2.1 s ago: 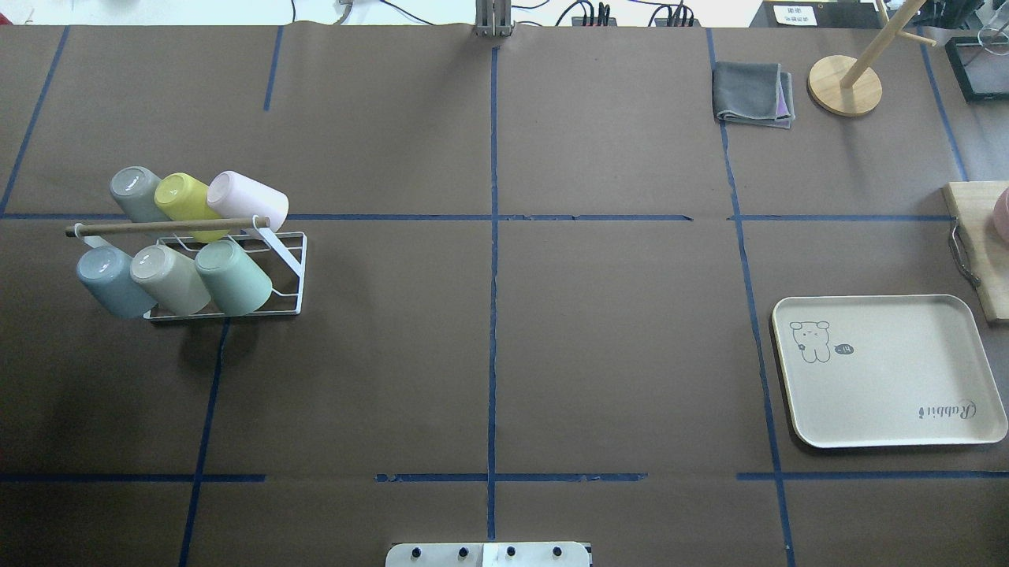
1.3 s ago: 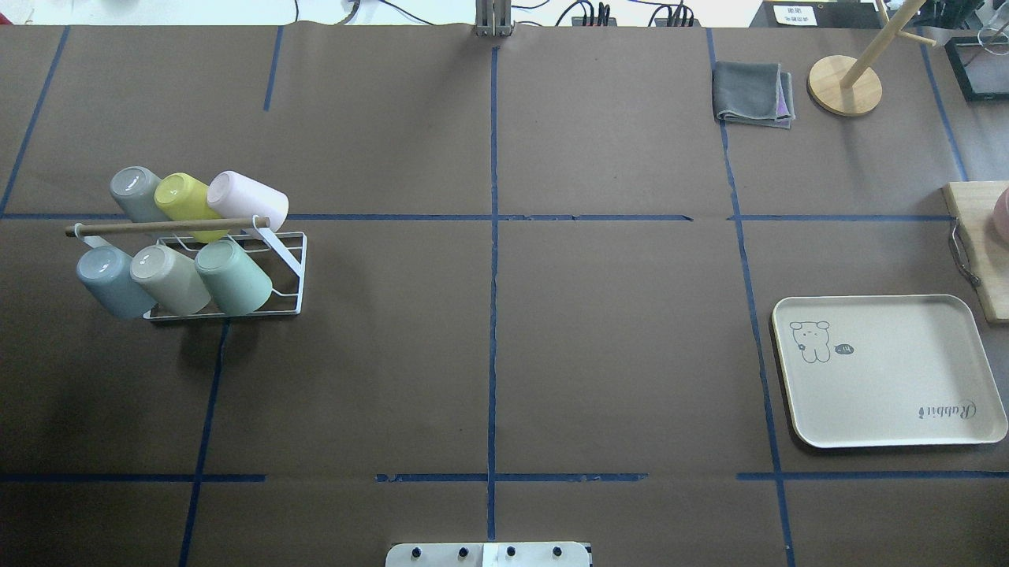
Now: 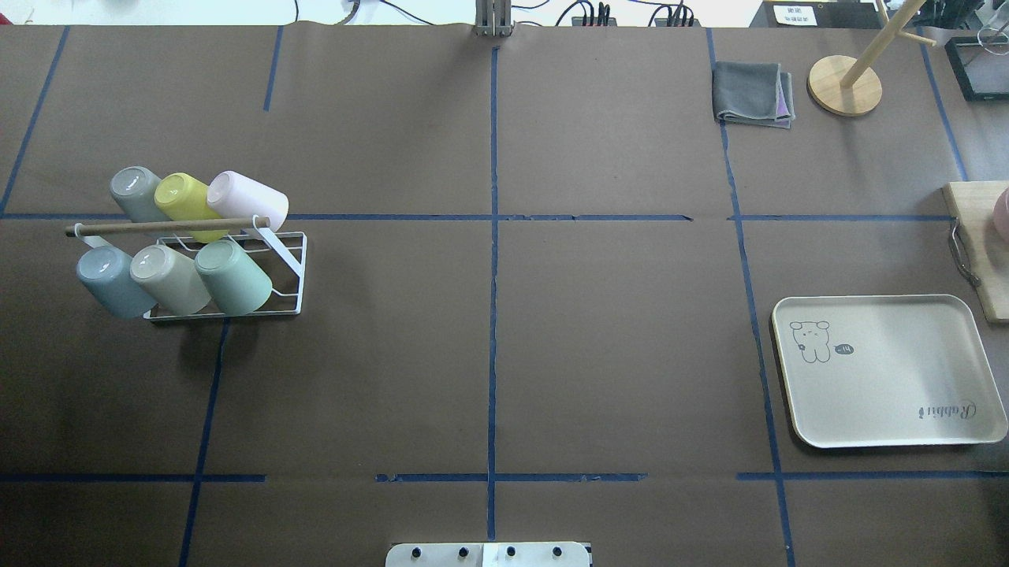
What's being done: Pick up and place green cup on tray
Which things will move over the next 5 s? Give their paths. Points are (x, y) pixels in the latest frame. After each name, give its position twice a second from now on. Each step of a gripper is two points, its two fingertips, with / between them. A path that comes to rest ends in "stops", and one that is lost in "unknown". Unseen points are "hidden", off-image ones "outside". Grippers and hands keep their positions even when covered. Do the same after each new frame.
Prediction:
robot's right gripper: outside (991, 315)/outside (967, 339)/outside (958, 348)/outside (966, 356)/outside (963, 365)/(1006, 365) (970, 362)/(1007, 363) (981, 360)/(1007, 361) (983, 356)/(999, 357) stops

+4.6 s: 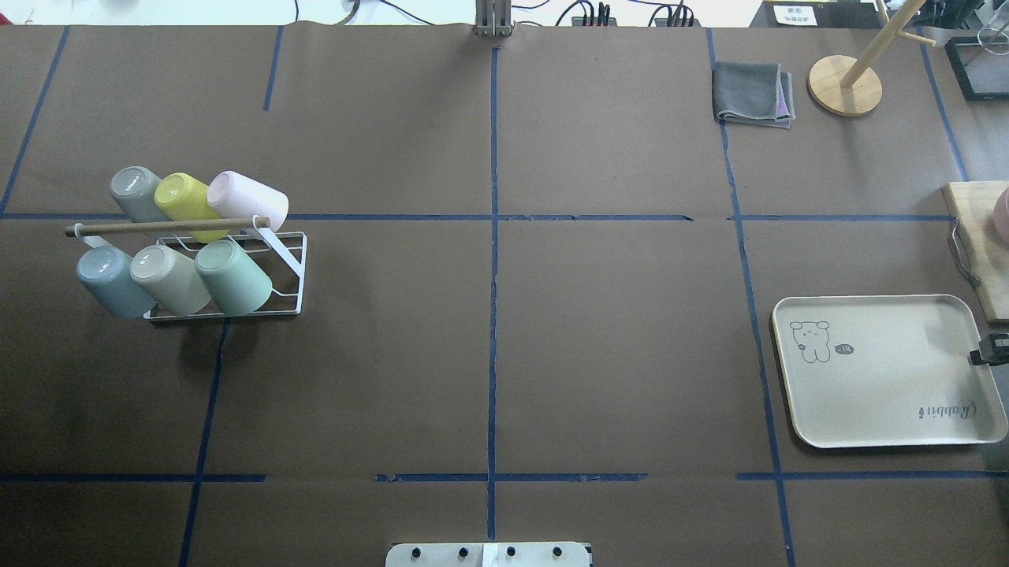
cream rabbit tray: (888, 370) (886, 369) (884, 367) (888, 353) (832, 322) (731, 278) (625, 258) (530, 290) (498, 316) (489, 328) (489, 329)
robot's right gripper: (982, 355)/(997, 355) (981, 355)/(994, 355) (985, 355)/(988, 355) (990, 346)/(993, 346) (992, 314)/(994, 314) (889, 245)/(892, 246) (732, 259)/(735, 260) (635, 286)/(638, 287) (605, 309)/(607, 310) (598, 316)/(602, 317) (583, 298)/(625, 305)

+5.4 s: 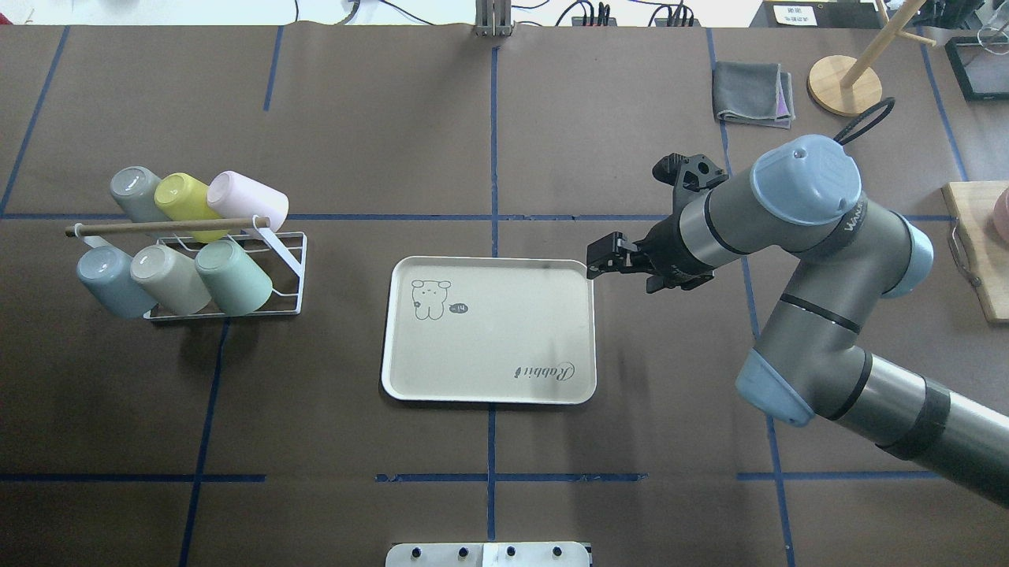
robot's left gripper: outside outside outside (34, 177)/(64, 262) (118, 214)/(118, 297) (180, 237)/(137, 303) (241, 268)/(178, 313) (255, 284)/(188, 320) (260, 288)/(193, 319) (261, 278)/(196, 309) (254, 259)/(191, 292)
robot's right gripper: (597, 271)/(651, 283) (644, 226)/(700, 242) (708, 216)/(765, 224) (736, 214)/(793, 220) (742, 218)/(799, 224) (744, 218)/(800, 224) (745, 219)/(802, 225) stops

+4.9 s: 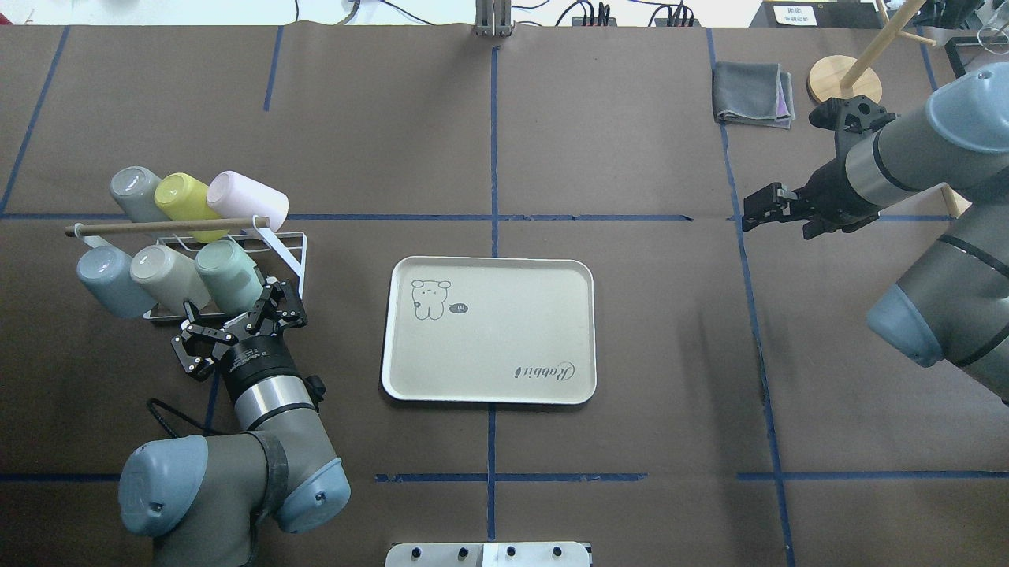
green cup: (233, 277) (229, 274) (230, 274) (231, 274) (231, 269) (229, 261) (224, 254) (215, 250) (208, 247) (187, 224) (176, 196)
robot's left gripper: (257, 266)/(194, 298) (250, 244)/(188, 276) (257, 248)/(196, 278) (264, 253)/(207, 282) (270, 245)/(221, 270) (262, 238)/(219, 260) (253, 236)/(209, 258) (246, 232)/(200, 255) (239, 229)/(192, 252) (225, 212)/(176, 237) (222, 164)/(182, 201)

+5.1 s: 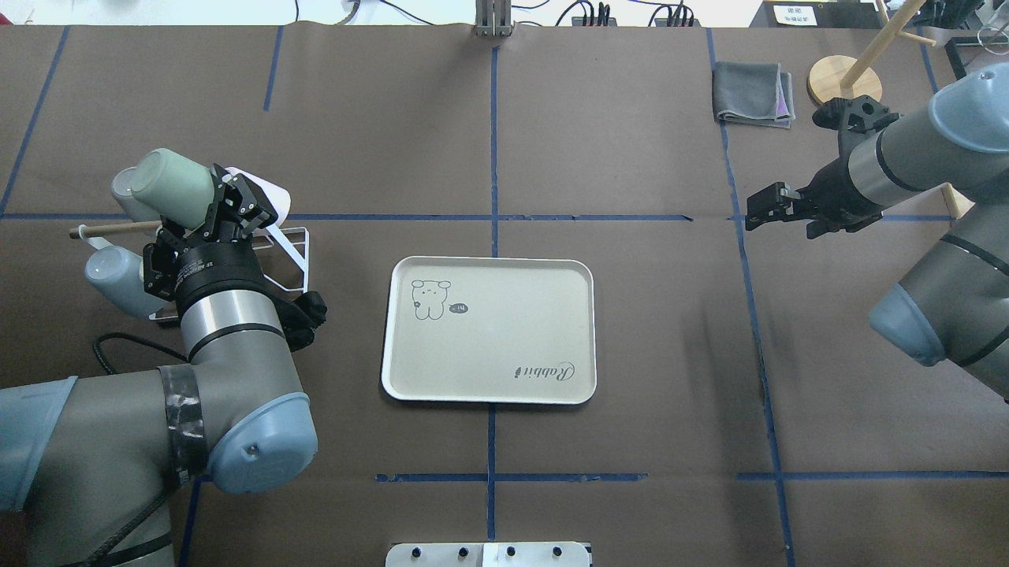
green cup: (175, 187) (256, 236) (328, 257) (372, 248) (416, 240) (447, 238) (459, 245) (471, 252) (480, 263) (485, 273) (486, 277)
robot's left gripper: (235, 163)/(203, 205) (278, 212)/(281, 262) (346, 237)/(375, 282) (421, 230)/(460, 266) (433, 218)/(475, 244) (444, 218)/(483, 240) (462, 220)/(502, 241) (465, 231)/(503, 253) (474, 254)/(511, 276) (475, 260)/(512, 283) (476, 264)/(512, 287)
robot's right gripper: (756, 219)/(812, 226) (763, 207)/(819, 216) (770, 201)/(827, 210) (774, 199)/(831, 208) (790, 205)/(848, 212) (868, 203)/(928, 199) (953, 193)/outside (976, 197)/outside (983, 199)/outside stops

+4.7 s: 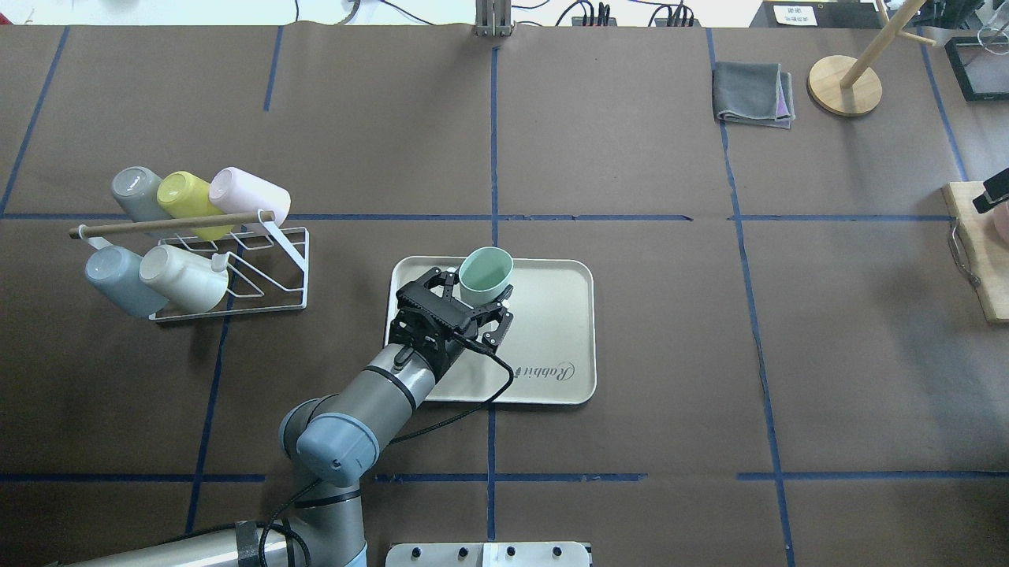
robot's left gripper: (476, 263)/(512, 286) (476, 264)/(512, 287) (474, 263)/(516, 290) (472, 261)/(523, 293) (493, 236)/(552, 274) (448, 165)/(510, 207) (287, 123)/(350, 161) (91, 133)/(163, 156) outside/(16, 186) outside outside
robot's right gripper: (986, 203)/outside (987, 204)/outside (987, 204)/outside (987, 205)/outside (992, 202)/outside outside outside outside outside stops

